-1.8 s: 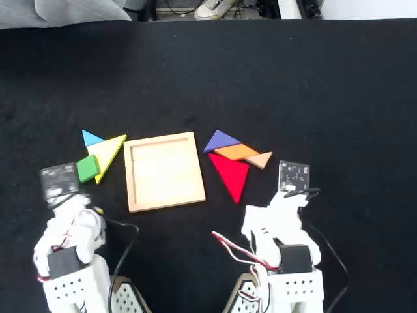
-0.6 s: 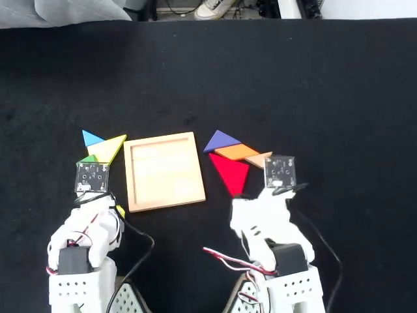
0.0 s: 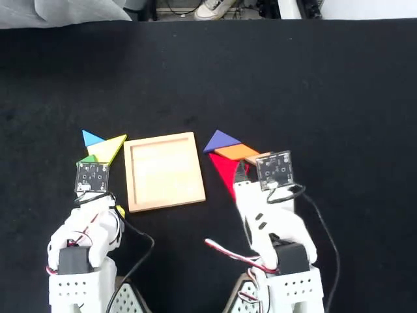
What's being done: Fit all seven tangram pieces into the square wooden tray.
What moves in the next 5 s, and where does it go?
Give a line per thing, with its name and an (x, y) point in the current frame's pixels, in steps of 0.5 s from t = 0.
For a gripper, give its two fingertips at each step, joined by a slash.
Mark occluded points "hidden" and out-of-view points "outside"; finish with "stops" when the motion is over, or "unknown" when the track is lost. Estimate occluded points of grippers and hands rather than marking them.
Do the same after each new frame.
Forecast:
right gripper: (240, 160)/(245, 160) (248, 161)/(253, 160) (223, 166)/(228, 163) (221, 169)/(230, 165) (220, 173)/(231, 167) (218, 175)/(237, 164) (218, 175)/(243, 162) (218, 182)/(248, 165) (220, 182)/(250, 165) stops

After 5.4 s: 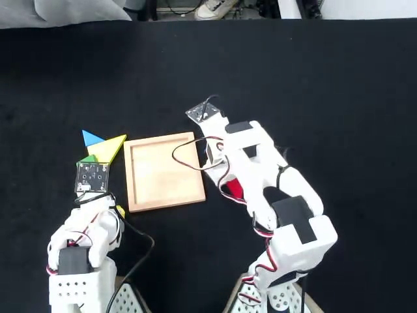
red large triangle: (232, 175) (232, 175) (231, 175) (230, 175) (195, 177) (165, 177) (160, 182) stops
left gripper: (120, 207)/(116, 211) (120, 207)/(116, 211) (120, 207)/(116, 211) (120, 207)/(116, 211) (95, 200)/(91, 203) (74, 194)/(70, 198) stops
right gripper: (222, 179)/(250, 163) (222, 179)/(248, 164) (222, 179)/(247, 164) (222, 179)/(246, 163) (194, 184)/(201, 160) (168, 188)/(164, 158) (161, 192)/(160, 163) (160, 181)/(161, 159) (161, 166)/(163, 151) (161, 150)/(164, 144) (158, 159)/(162, 155)

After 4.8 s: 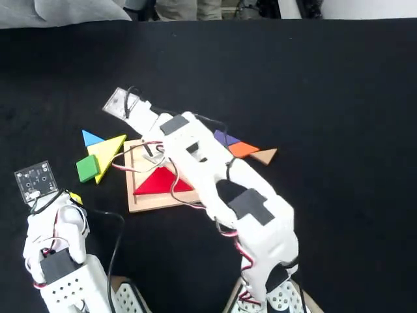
red large triangle: (163, 183) (163, 183) (166, 186) (170, 192) (170, 192) (173, 189) (177, 198) (177, 198) (177, 198) (177, 198) (175, 195)
square wooden tray: (164, 171) (164, 171) (164, 173) (167, 175) (167, 175) (168, 175) (173, 179) stops
right gripper: (159, 155)/(163, 151) (157, 166)/(161, 161) (160, 170)/(164, 166) (167, 168)/(171, 163) (165, 175)/(169, 171) (173, 173)/(177, 168) (168, 182)/(172, 177) (171, 141)/(175, 136) (180, 151)/(182, 146) (177, 152)/(179, 147) (182, 147)/(184, 142)

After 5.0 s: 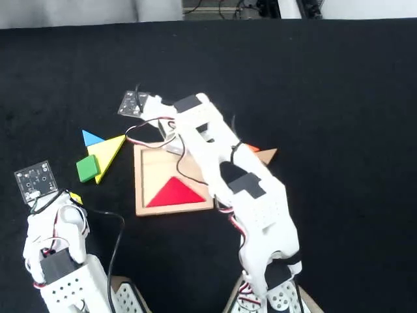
red large triangle: (175, 195) (163, 201) (158, 203) stops
square wooden tray: (172, 177) (162, 181) (158, 184) stops
left gripper: (74, 194)/(70, 198) (72, 192)/(68, 195) (73, 190)/(69, 194) (76, 188)/(72, 192) (80, 185)/(76, 188) (110, 201)/(105, 203) (118, 197)/(113, 198) (112, 186)/(107, 188) (113, 186)/(107, 187) (113, 189)/(108, 189) (119, 193)/(113, 193)
right gripper: (182, 147)/(184, 142) (173, 150)/(175, 145) (173, 150)/(175, 145) (187, 156)/(189, 151) (205, 169)/(210, 165) (222, 165)/(228, 162) (228, 160)/(234, 158) stops

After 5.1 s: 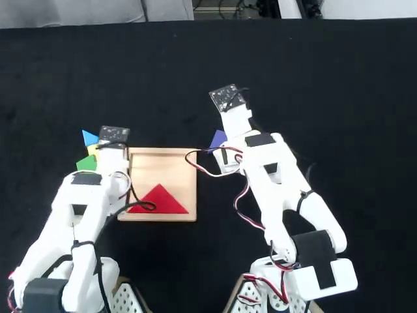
red large triangle: (159, 203) (171, 201) stops
square wooden tray: (160, 184) (170, 183) stops
green square: (88, 168) (88, 168) (88, 168) (86, 169) (83, 172) stops
left gripper: (120, 194)/(114, 193) (121, 187)/(115, 186) (106, 165)/(100, 164) (92, 154)/(87, 152) (81, 160)/(75, 159) (86, 161)/(79, 157) (103, 158)/(93, 150) (102, 155)/(91, 141) (104, 155)/(87, 140) (109, 164)/(87, 141) (113, 159)/(90, 138)

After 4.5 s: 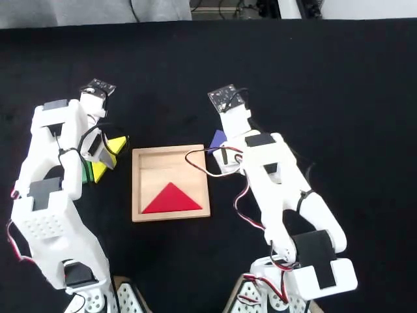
yellow large triangle: (104, 154) (106, 151) (107, 149) (109, 151) (109, 151) (109, 151) (109, 151) (109, 151) (109, 150) (105, 147) (125, 166)
left gripper: (109, 164)/(87, 141) (113, 159)/(90, 138) (116, 155)/(92, 136) (118, 158)/(94, 139) (119, 157)/(94, 140) (119, 157)/(94, 140) (118, 157)/(94, 139) (118, 156)/(94, 139) (117, 156)/(94, 139) (113, 154)/(91, 136) (123, 178)/(120, 152)
right gripper: (228, 158)/(234, 156) (228, 158)/(234, 156) (228, 158)/(234, 156) (228, 158)/(234, 156) (228, 158)/(234, 156) (228, 158)/(234, 156) (228, 158)/(234, 156) (228, 158)/(234, 156) (228, 158)/(234, 156) (228, 158)/(234, 156) (246, 152)/(251, 151)

